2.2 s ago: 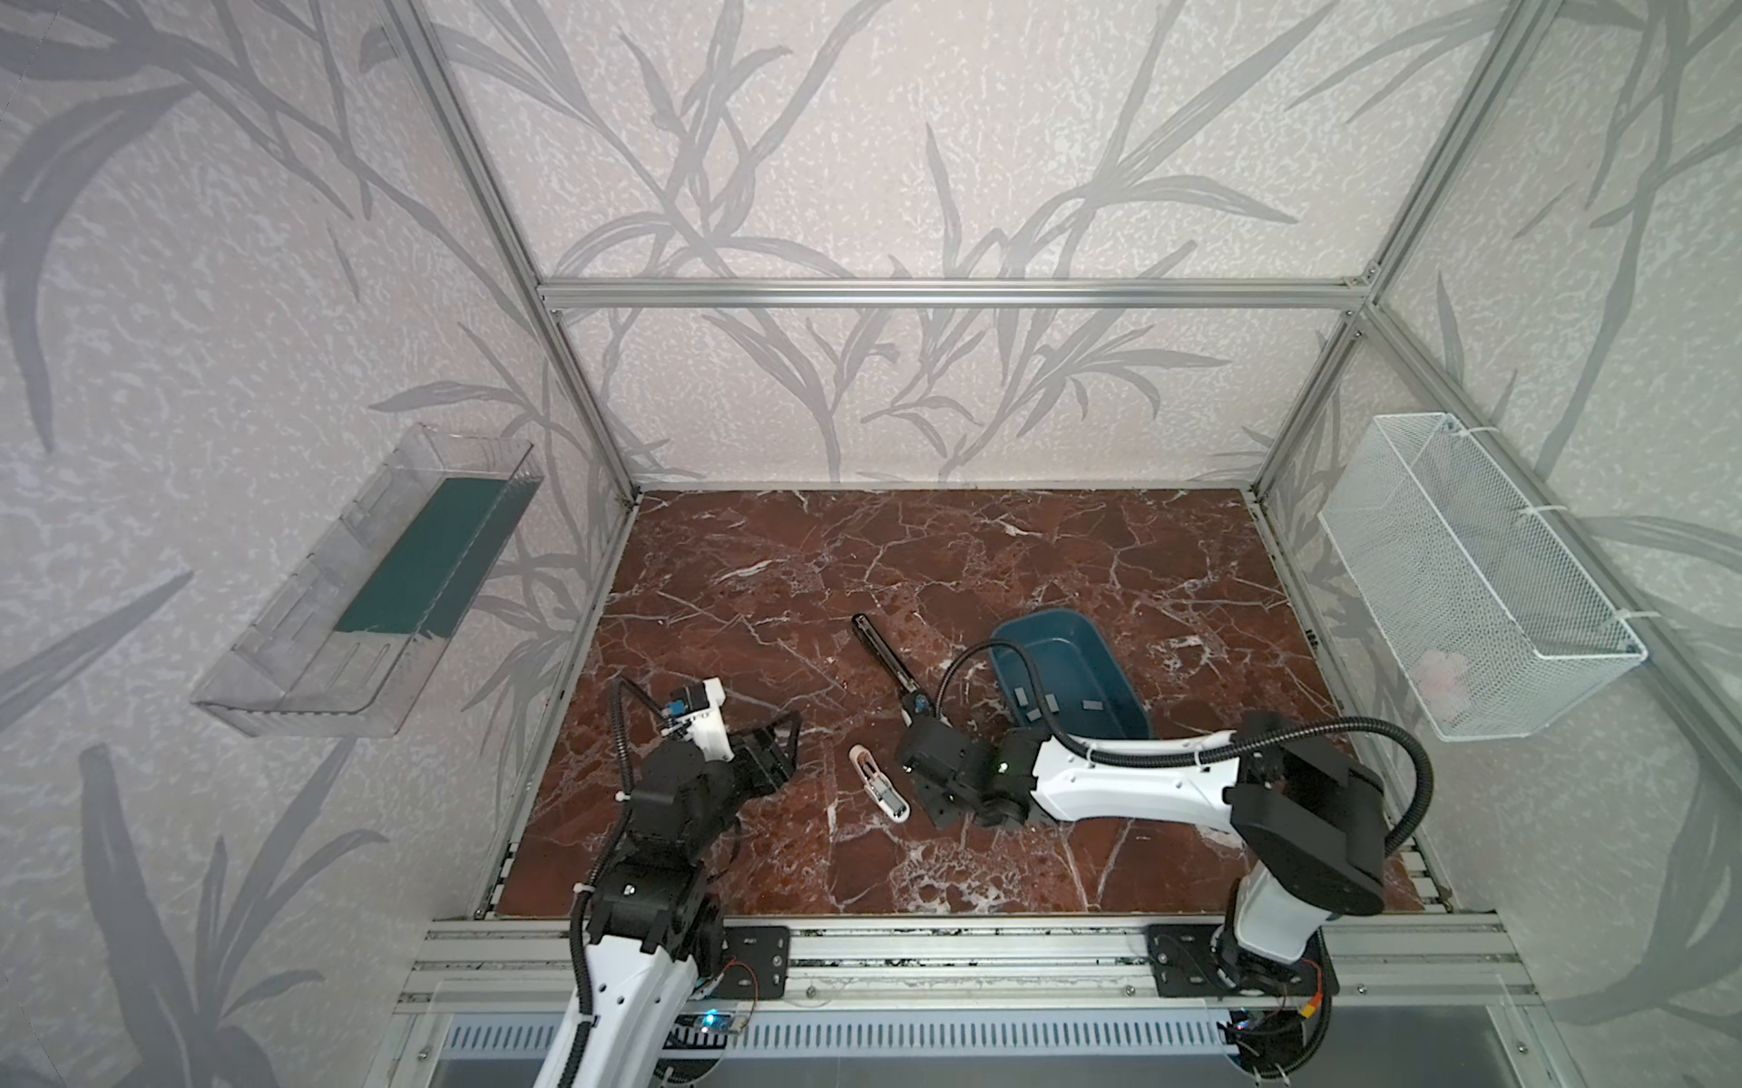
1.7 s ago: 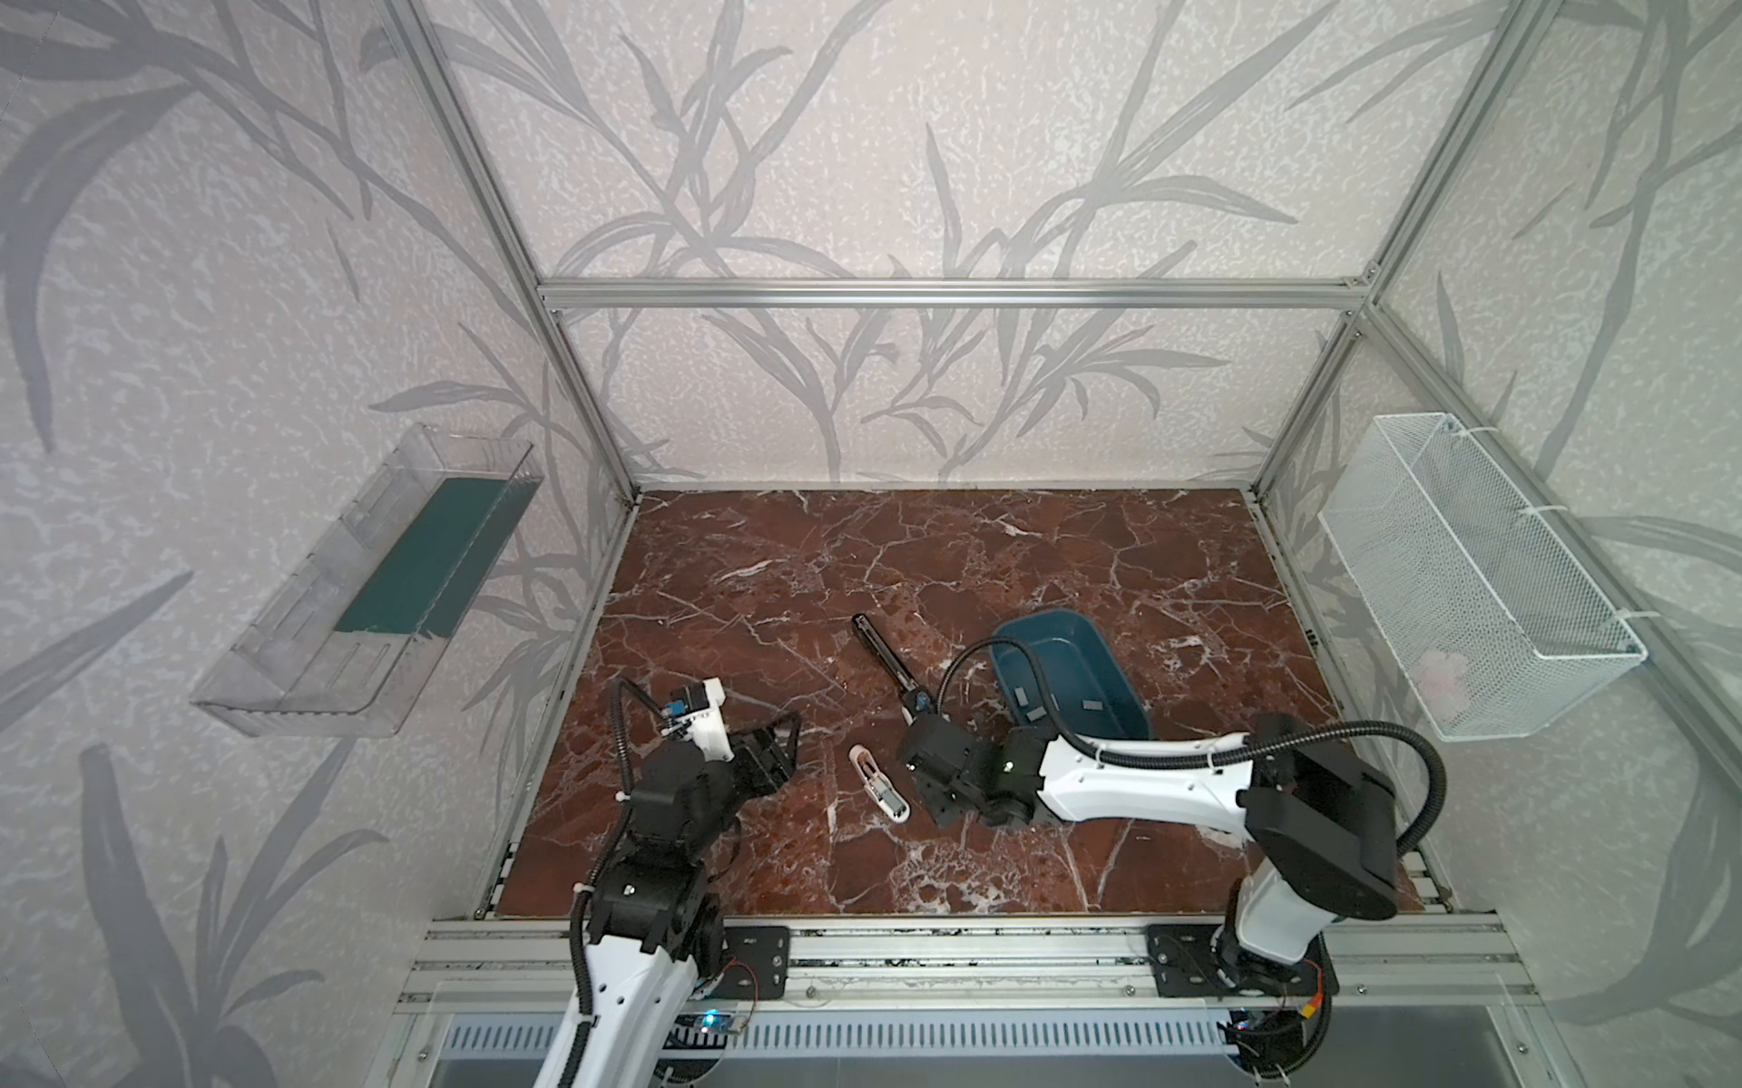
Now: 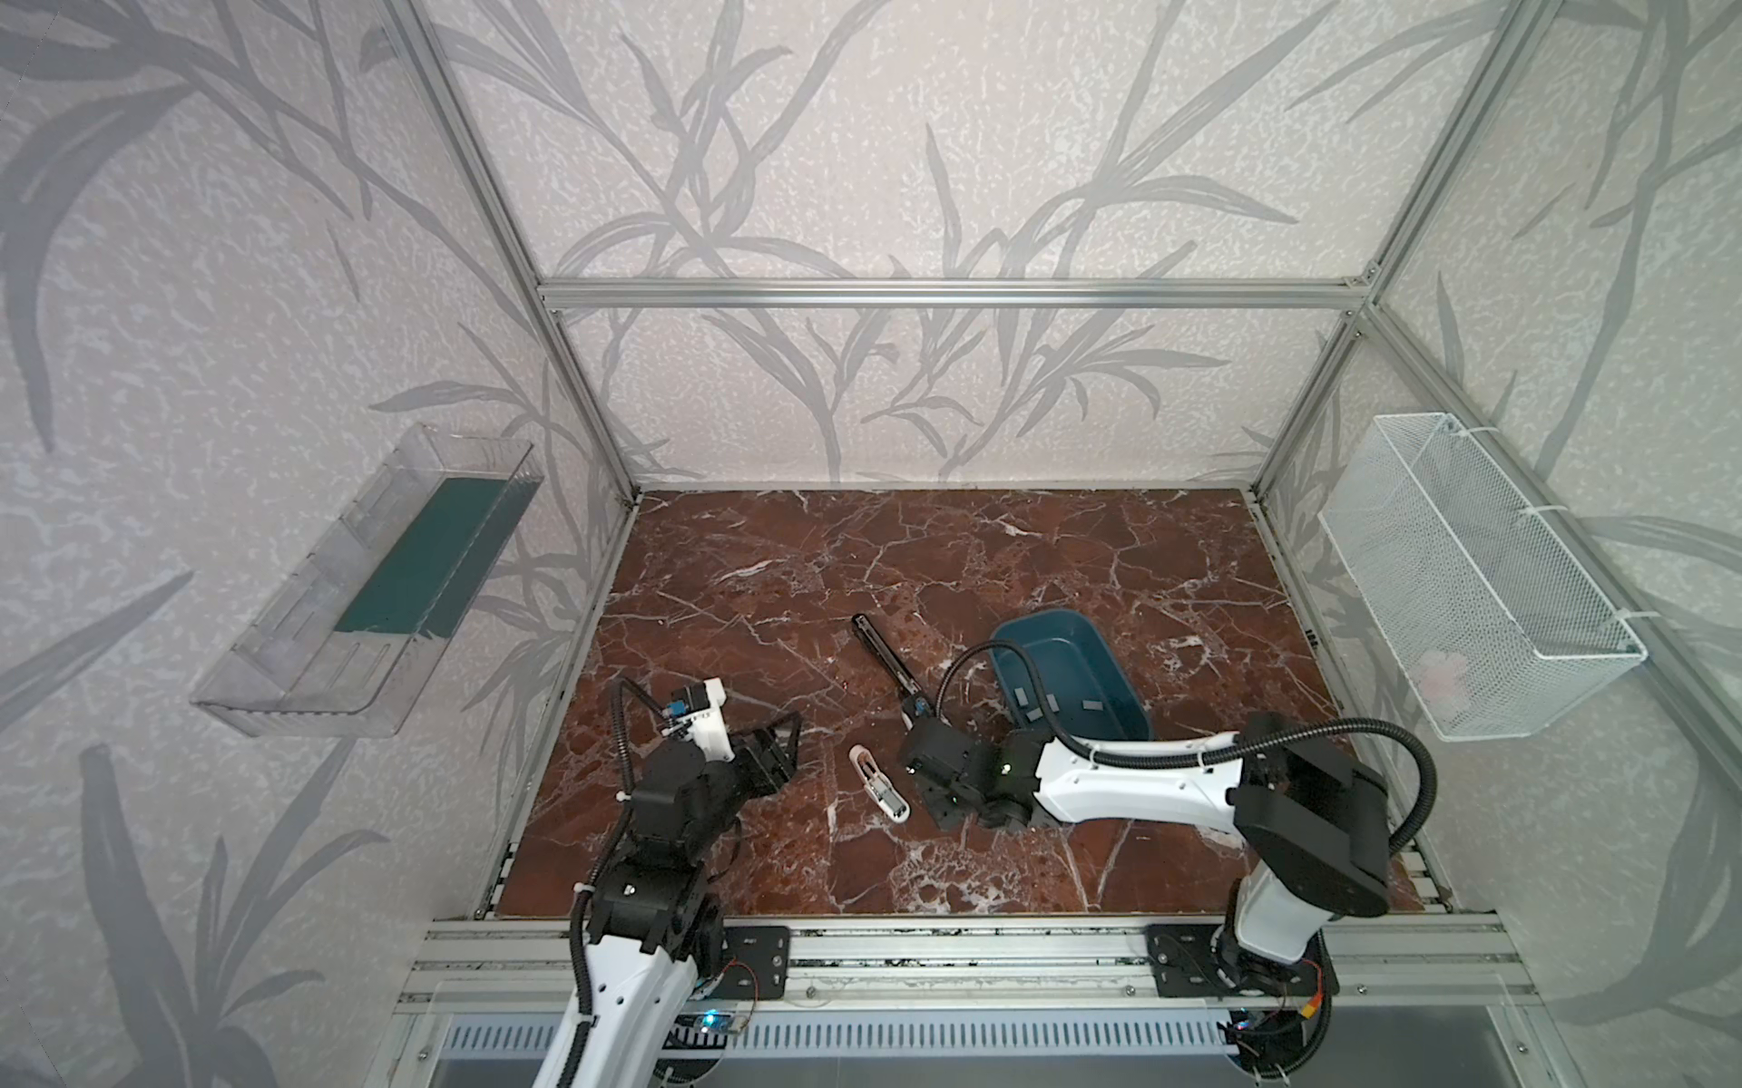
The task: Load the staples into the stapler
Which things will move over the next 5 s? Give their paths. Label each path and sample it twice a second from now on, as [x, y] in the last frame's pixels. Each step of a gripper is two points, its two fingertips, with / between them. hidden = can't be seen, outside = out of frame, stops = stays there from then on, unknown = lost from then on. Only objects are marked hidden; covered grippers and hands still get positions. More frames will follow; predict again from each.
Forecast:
right gripper: [931, 789]/[939, 797] [947, 800]/[958, 816] stops

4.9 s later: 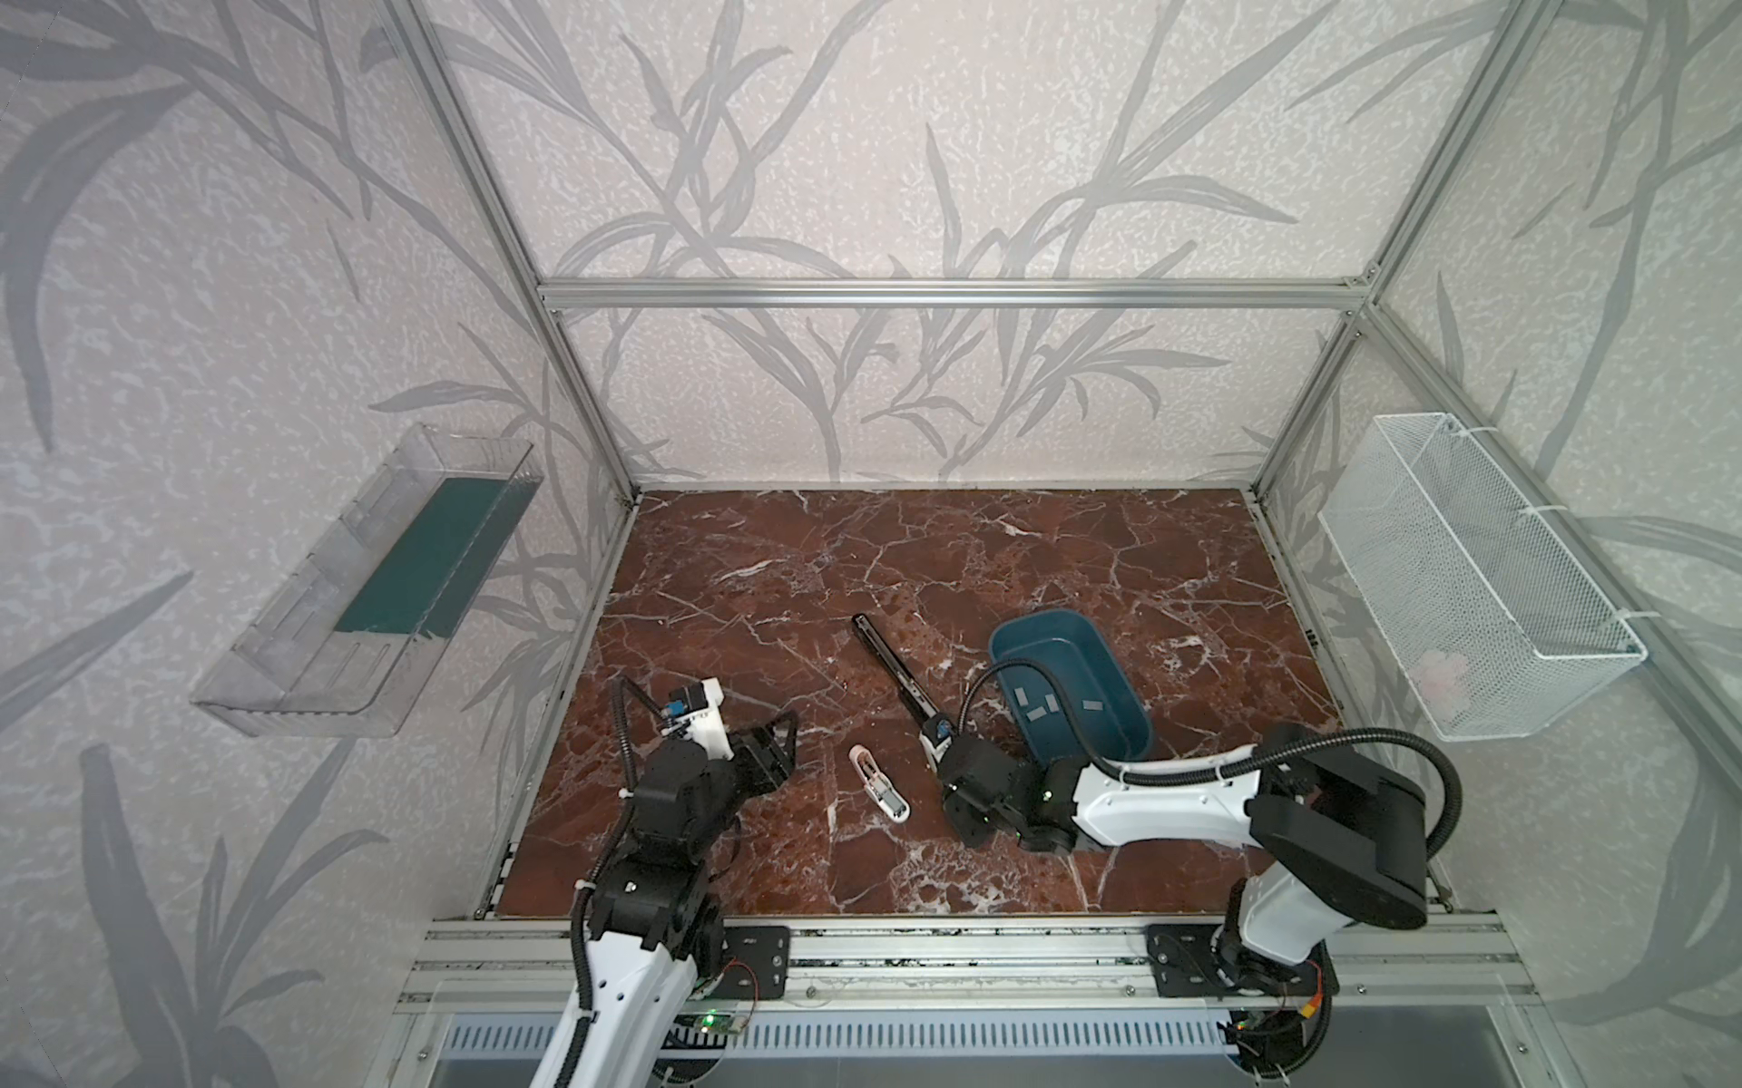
right gripper: [947, 797]/[961, 816] [932, 792]/[946, 809] [926, 787]/[940, 803] [980, 742]/[992, 755] [1045, 688]/[1059, 696] [1037, 702]/[1051, 707] stops

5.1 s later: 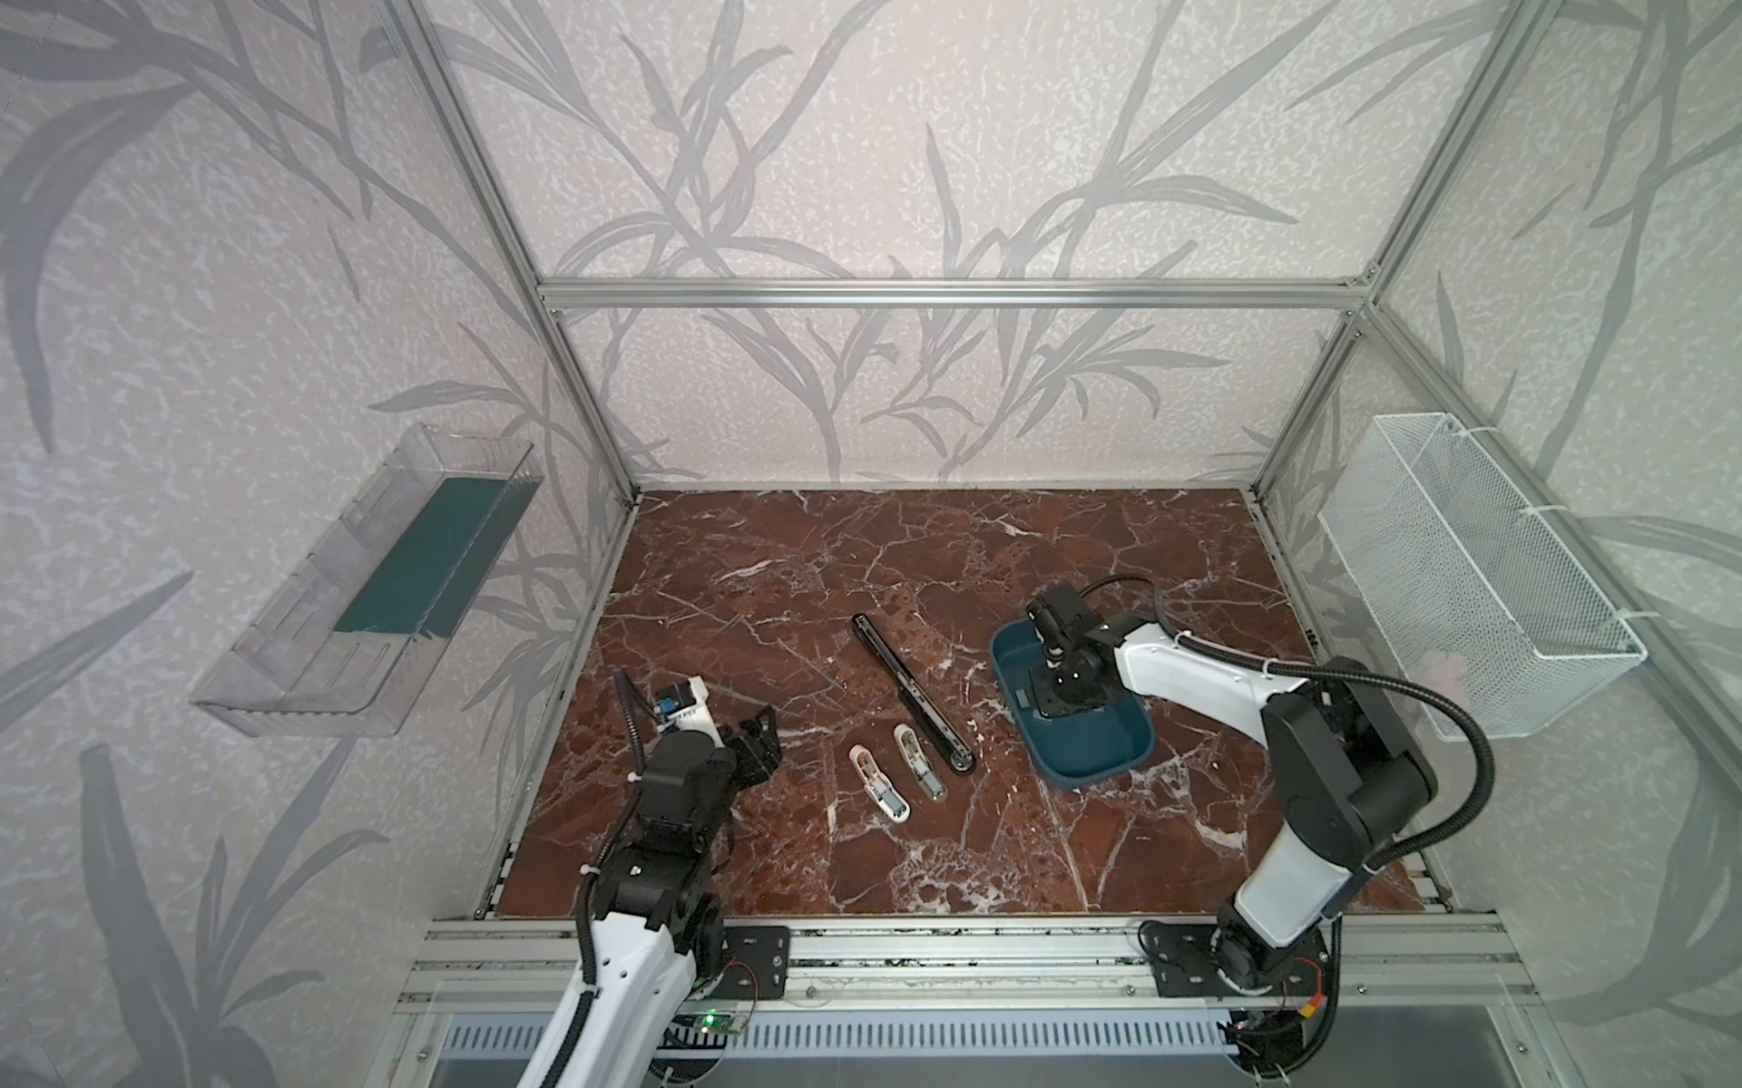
left gripper: [770, 710]/[778, 753] [776, 713]/[781, 756] [789, 707]/[792, 753] [792, 707]/[794, 753] [795, 707]/[796, 753] [797, 707]/[797, 753] [797, 707]/[797, 753] [797, 707]/[797, 753] [797, 707]/[797, 753] [797, 707]/[797, 753] [822, 714]/[815, 761]
right gripper: [1042, 704]/[1051, 707] [1042, 715]/[1051, 721] [993, 756]/[1002, 762] [981, 753]/[989, 759] [968, 750]/[976, 756] [957, 748]/[966, 753] [953, 748]/[962, 753] [953, 749]/[961, 755] [953, 756]/[961, 763] [959, 768]/[969, 778] [942, 805]/[956, 822]

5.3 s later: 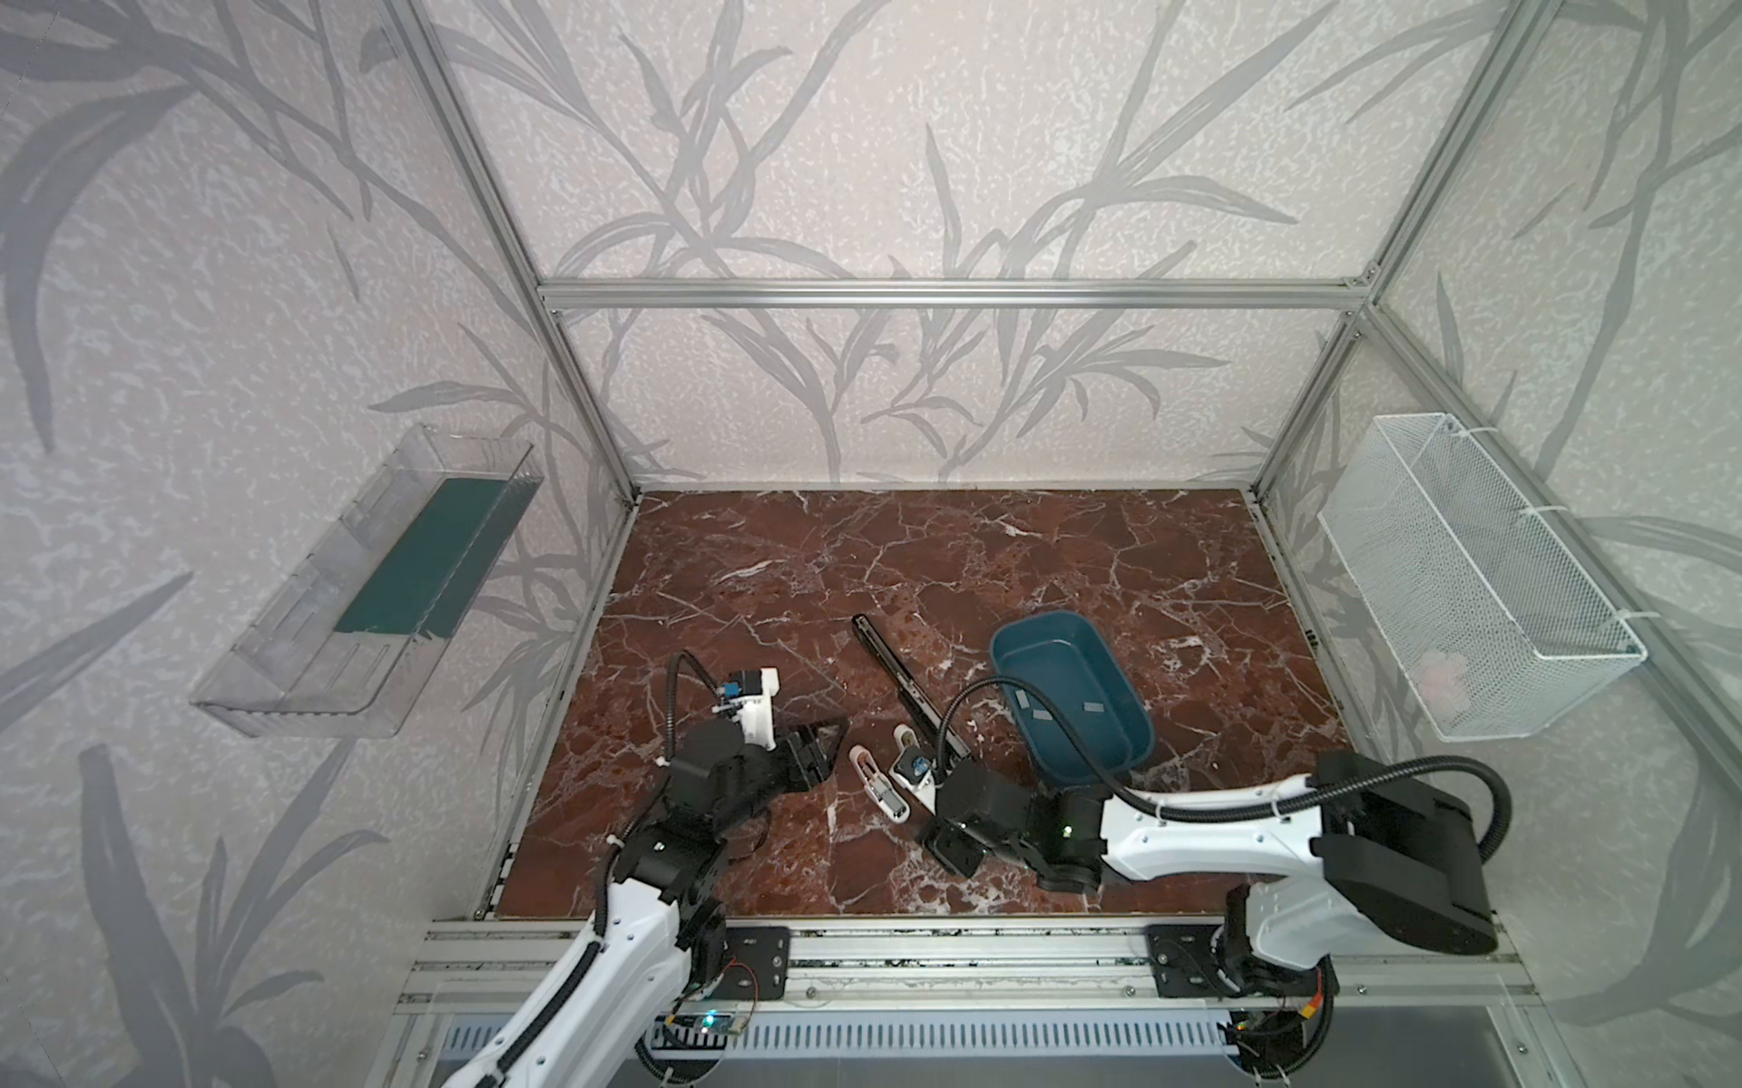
left gripper: [844, 721]/[830, 767] [856, 743]/[843, 786] [866, 750]/[852, 790] [872, 760]/[861, 797] [876, 773]/[867, 808] [886, 779]/[876, 811] [898, 781]/[890, 808] [897, 772]/[887, 808] [874, 760]/[862, 808] [863, 771]/[848, 820] [870, 783]/[854, 828]
right gripper: [923, 832]/[939, 854] [896, 826]/[911, 848] [887, 820]/[902, 843] [888, 818]/[905, 843] [891, 815]/[906, 843] [896, 811]/[909, 841] [901, 808]/[915, 838] [907, 809]/[923, 841] [904, 799]/[923, 835] [892, 788]/[914, 828] [892, 789]/[909, 827]

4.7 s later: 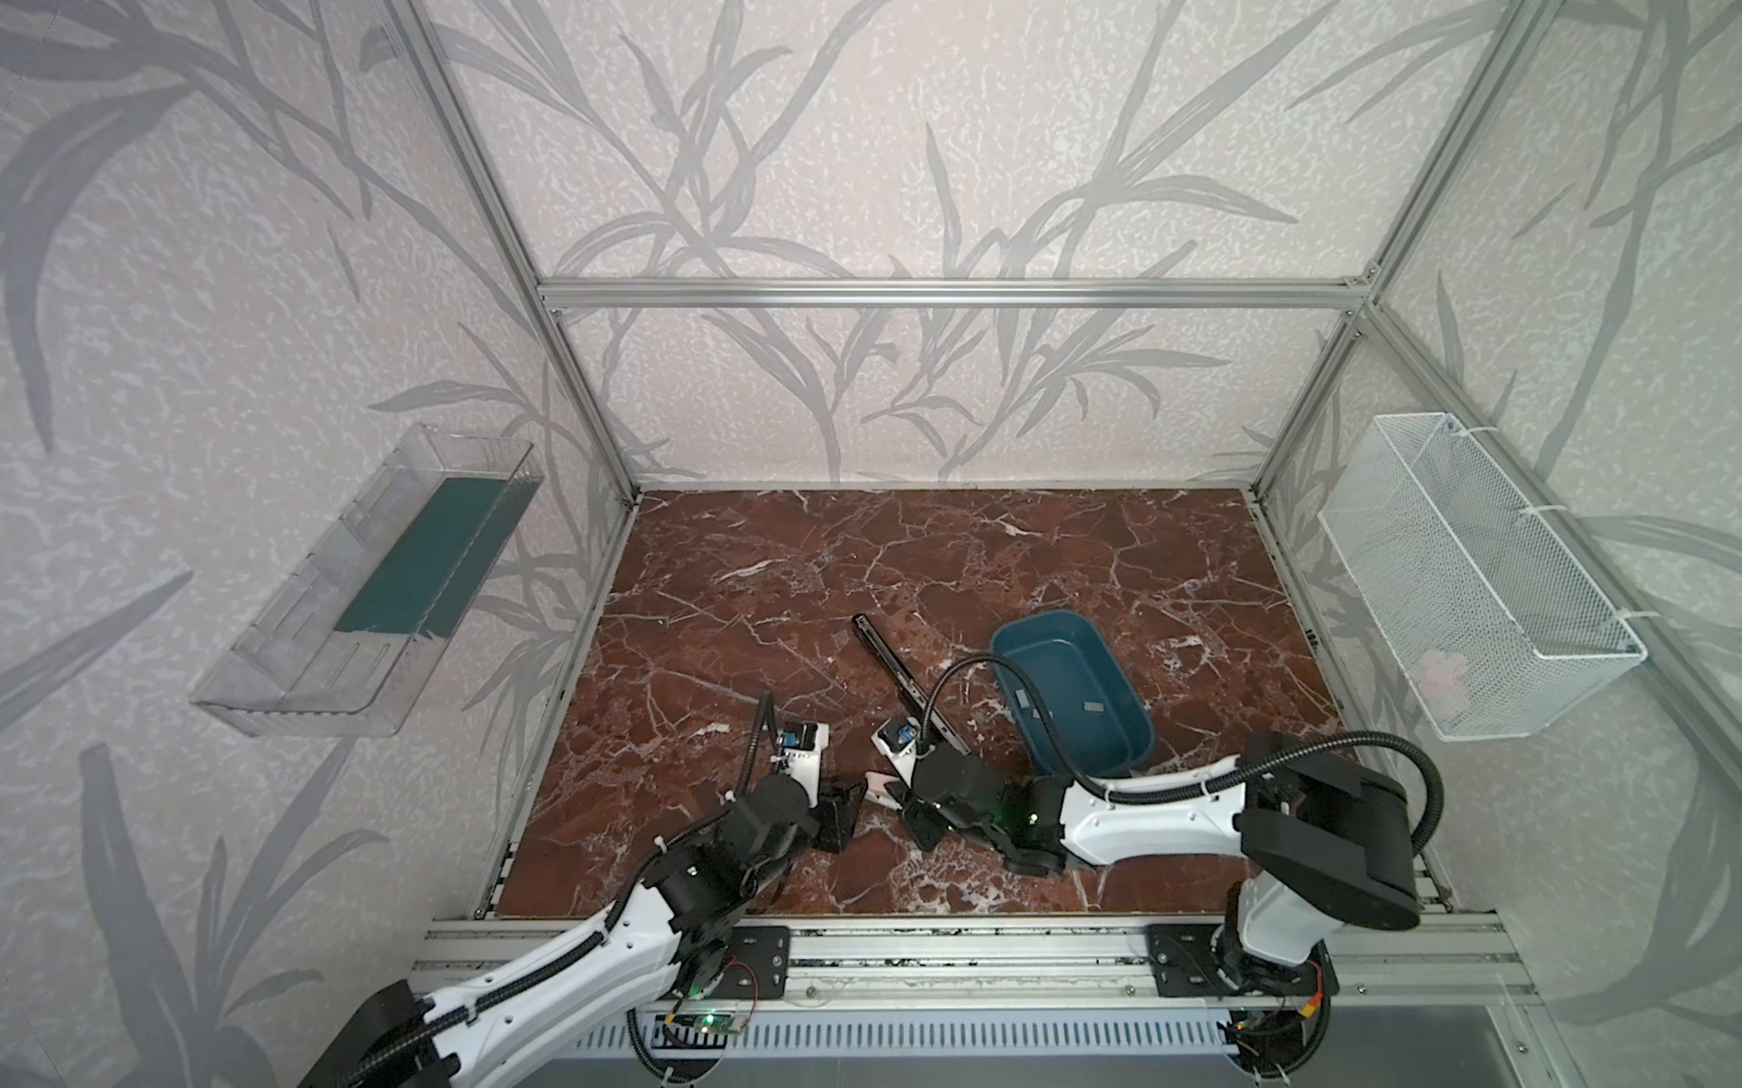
left gripper: [866, 783]/[849, 830] [874, 783]/[857, 827] [877, 787]/[860, 830] [881, 794]/[864, 834] [871, 775]/[857, 821] [853, 746]/[843, 797] [867, 731]/[857, 776] [888, 726]/[877, 769] [898, 718]/[888, 756] stops
right gripper: [887, 786]/[909, 827] [896, 792]/[909, 827] [896, 789]/[906, 824] [896, 789]/[904, 824] [896, 794]/[904, 828] [901, 810]/[909, 841] [929, 814]/[939, 846] [917, 807]/[928, 840] stops

